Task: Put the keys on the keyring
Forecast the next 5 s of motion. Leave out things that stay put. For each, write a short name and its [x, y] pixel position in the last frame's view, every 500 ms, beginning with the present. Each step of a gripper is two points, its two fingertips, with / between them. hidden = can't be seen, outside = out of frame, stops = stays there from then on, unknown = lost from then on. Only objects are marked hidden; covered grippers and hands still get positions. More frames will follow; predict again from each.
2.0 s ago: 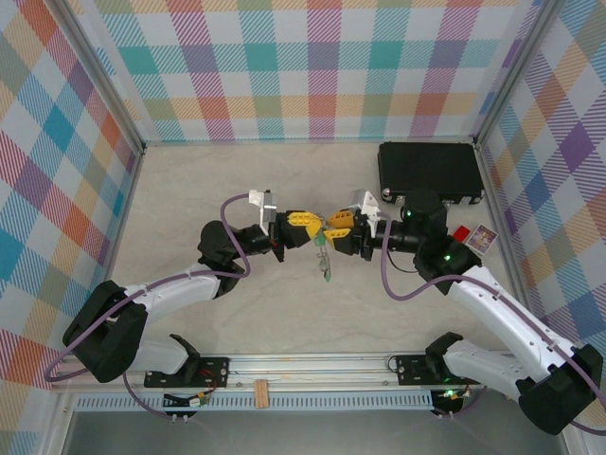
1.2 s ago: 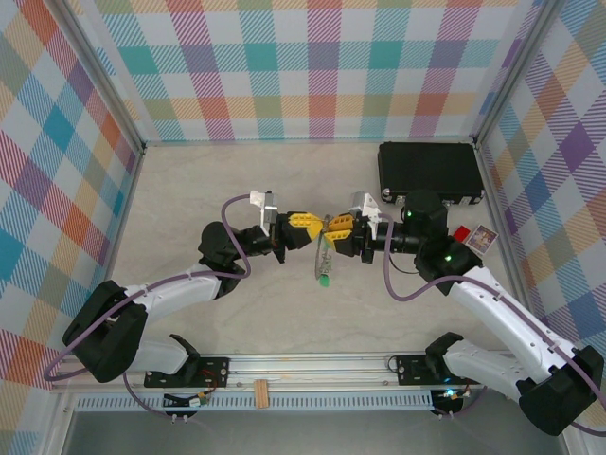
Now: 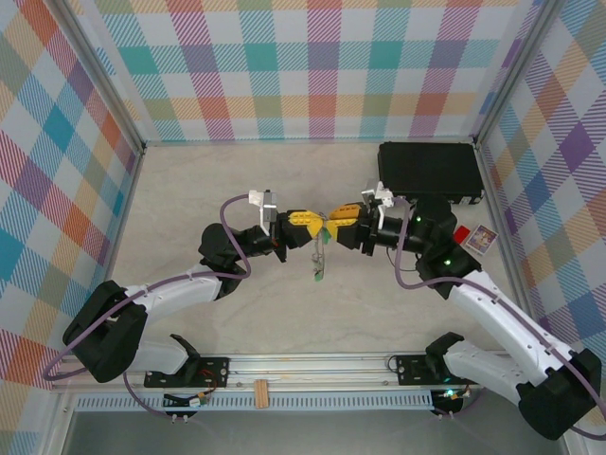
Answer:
large metal keyring: [320, 246] [319, 245] [323, 250] [326, 254] [324, 257] [323, 263] [322, 262] [320, 260] [321, 263] [321, 264] [317, 249]
key with green tag: [318, 273] [311, 271] [320, 279] [323, 280] [318, 286] [325, 288] [320, 287] [314, 287] [317, 291] [320, 295] [312, 276]
second key with green tag: [325, 234] [323, 236] [327, 241] [333, 244] [328, 252] [328, 256] [327, 255] [325, 255] [323, 254] [322, 253] [324, 232]
robot's left gripper: [322, 220]/[322, 220] [321, 219]/[321, 219] [318, 215]/[319, 224] [308, 221]/[310, 230] [313, 231]/[315, 239] [315, 241]/[317, 248] [318, 243]/[319, 249] [319, 243]/[319, 249] [319, 248]/[319, 249] [320, 244]/[320, 244] [316, 227]/[316, 227]
robot's right gripper: [327, 224]/[330, 216] [325, 221]/[325, 221] [327, 226]/[327, 226] [331, 228]/[331, 228] [328, 242]/[328, 242] [326, 245]/[326, 245] [324, 247]/[324, 247] [323, 248]/[323, 248] [322, 249]/[322, 249] [327, 252]/[330, 239] [336, 243]/[344, 229]

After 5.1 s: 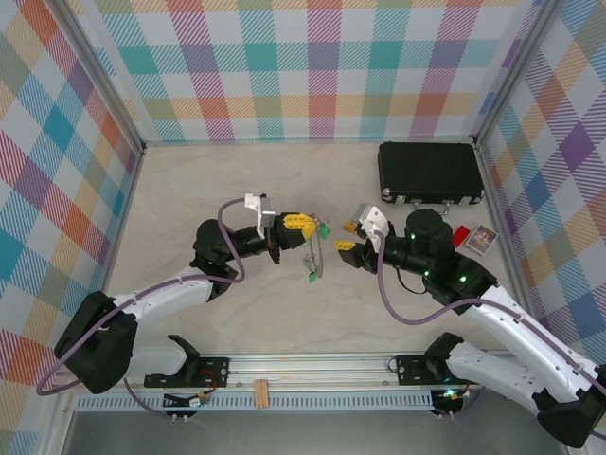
large metal keyring: [316, 246] [317, 245] [318, 243] [319, 241] [318, 241] [317, 242] [306, 239] [317, 240] [310, 240] [310, 239] [316, 241]
key with green tag: [312, 274] [312, 273] [313, 272] [314, 271] [315, 272] [315, 273] [290, 263] [306, 270] [300, 270] [299, 269] [319, 270]
robot's right gripper: [335, 243]/[343, 228] [330, 233]/[337, 222] [326, 233]/[330, 226] [325, 232]/[329, 223] [326, 225]/[326, 224] [324, 227]/[325, 227] [319, 230]/[320, 229] [320, 235]/[326, 224] [332, 234]/[338, 222] [322, 222]/[326, 213] [320, 220]/[323, 212]

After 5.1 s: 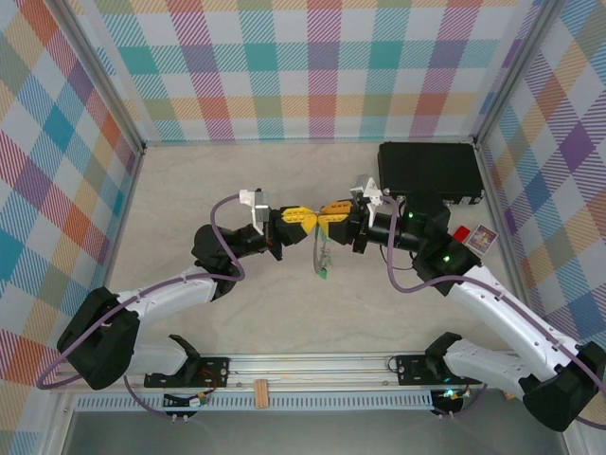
large metal keyring: [318, 242] [312, 239] [317, 241] [322, 250] [330, 258] [327, 261] [322, 261] [321, 260] [324, 260] [323, 255] [323, 248]
key with green tag: [324, 270] [299, 269] [311, 270] [315, 279] [326, 283] [329, 286] [315, 289] [312, 288] [322, 292] [324, 289] [323, 281]
second key with green tag: [323, 232] [316, 233] [327, 236] [328, 247] [332, 253] [333, 256] [328, 257] [325, 256] [326, 256] [328, 245] [330, 232]
robot's left gripper: [316, 216]/[316, 216] [316, 215]/[316, 215] [314, 211]/[315, 216] [310, 217]/[312, 223] [316, 234]/[317, 240] [320, 239]/[321, 245] [322, 243]/[323, 248] [322, 244]/[323, 248] [323, 247]/[323, 247] [323, 239]/[323, 239] [325, 223]/[325, 223]
robot's right gripper: [319, 218]/[322, 213] [320, 217]/[320, 216] [326, 219]/[326, 219] [329, 228]/[329, 228] [333, 242]/[333, 242] [327, 244]/[327, 244] [327, 246]/[327, 246] [326, 247]/[326, 247] [326, 247]/[326, 246] [334, 241]/[339, 229] [336, 237]/[343, 225]

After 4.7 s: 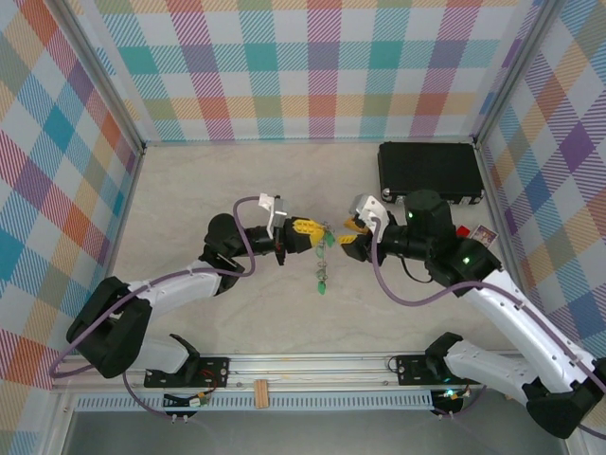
large metal keyring: [322, 252] [324, 245] [325, 239] [327, 238] [324, 240] [325, 241] [329, 241] [330, 243] [329, 244] stops
key with green tag: [322, 285] [324, 278] [322, 270] [319, 269] [316, 271] [321, 273] [332, 273] [326, 273] [328, 275] [316, 274] [317, 275]
second key with green tag: [329, 237] [331, 228] [331, 224] [333, 223] [333, 223] [333, 226] [333, 229] [333, 232] [333, 234] [332, 239] [334, 240]
robot's left gripper: [323, 231]/[323, 231] [326, 220]/[326, 220] [325, 217]/[325, 217] [326, 217]/[326, 217] [326, 217]/[326, 217] [328, 218]/[328, 218] stops
robot's right gripper: [338, 239]/[344, 226] [334, 233]/[341, 221] [331, 231]/[337, 220] [328, 232]/[335, 219] [333, 224]/[333, 222] [328, 226]/[328, 226] [328, 231]/[331, 224] [340, 230]/[345, 222] [334, 222]/[337, 216] [331, 223]/[332, 221] [332, 222]/[332, 222]

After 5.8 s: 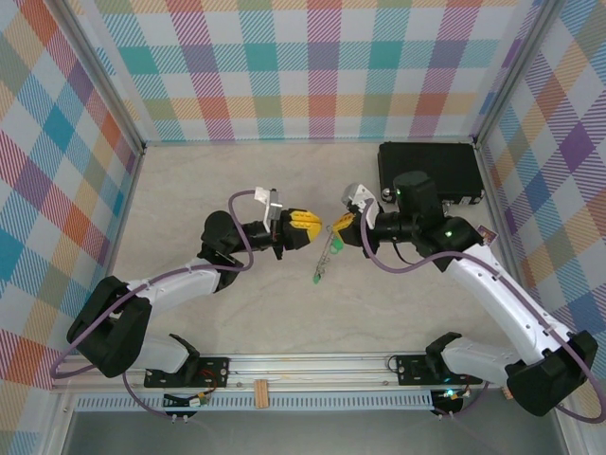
large metal keyring: [326, 252] [326, 261] [327, 264] [328, 264] [329, 265] [329, 266] [330, 253] [331, 243] stops
key with green tag: [317, 277] [319, 284] [322, 288] [326, 290] [329, 292] [329, 294] [329, 280] [331, 271] [322, 271] stops
second key with green tag: [337, 243] [338, 251] [338, 255] [337, 257] [335, 259] [332, 259] [334, 239] [334, 226] stops
robot's left gripper: [320, 220]/[320, 225] [318, 233]/[319, 238] [322, 241]/[322, 246] [325, 244]/[326, 250] [327, 249]/[328, 251] [328, 249]/[328, 249] [328, 234]/[328, 234] [325, 217]/[325, 217] stops
robot's right gripper: [334, 229]/[334, 229] [332, 241]/[332, 240] [333, 245]/[333, 245] [330, 249]/[330, 249] [331, 250]/[331, 250] [332, 247]/[334, 238] [345, 247]/[351, 236] [340, 242]/[348, 230] [331, 237]/[337, 227] [328, 236]/[335, 224] [330, 231]/[333, 226]

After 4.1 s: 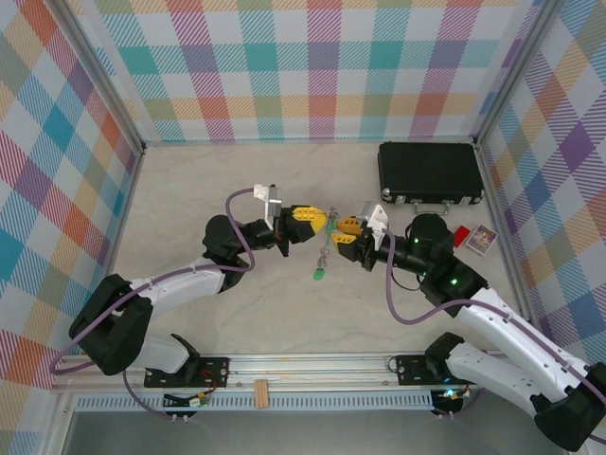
large metal keyring: [328, 239] [324, 241] [329, 239] [325, 237] [322, 237] [323, 242] [323, 243] [325, 246] [331, 244] [332, 239] [317, 227]
key with green tag: [319, 272] [320, 270] [325, 269] [314, 266] [309, 264] [320, 272] [320, 272] [322, 274] [325, 273] [329, 268] [317, 256]
second key with green tag: [332, 223] [332, 227] [333, 224] [333, 224] [333, 224] [336, 225] [338, 224] [340, 222] [343, 220] [340, 217] [322, 204]
robot's left gripper: [325, 216]/[325, 216] [326, 217]/[326, 217] [326, 217]/[326, 217] [326, 217]/[326, 217] [326, 217]/[326, 217] [326, 218]/[326, 218] [326, 219]/[326, 219] [327, 223]/[327, 223] [325, 214]/[327, 231] [308, 199]/[320, 229] [286, 206]/[303, 234]
robot's right gripper: [331, 236]/[336, 227] [327, 237]/[334, 224] [331, 230]/[333, 227] [330, 230]/[331, 230] [329, 232]/[329, 231] [333, 229]/[334, 229] [337, 227]/[338, 226] [339, 223]/[340, 223] [341, 221]/[341, 221] [341, 218]/[341, 217] [324, 212]/[324, 211]

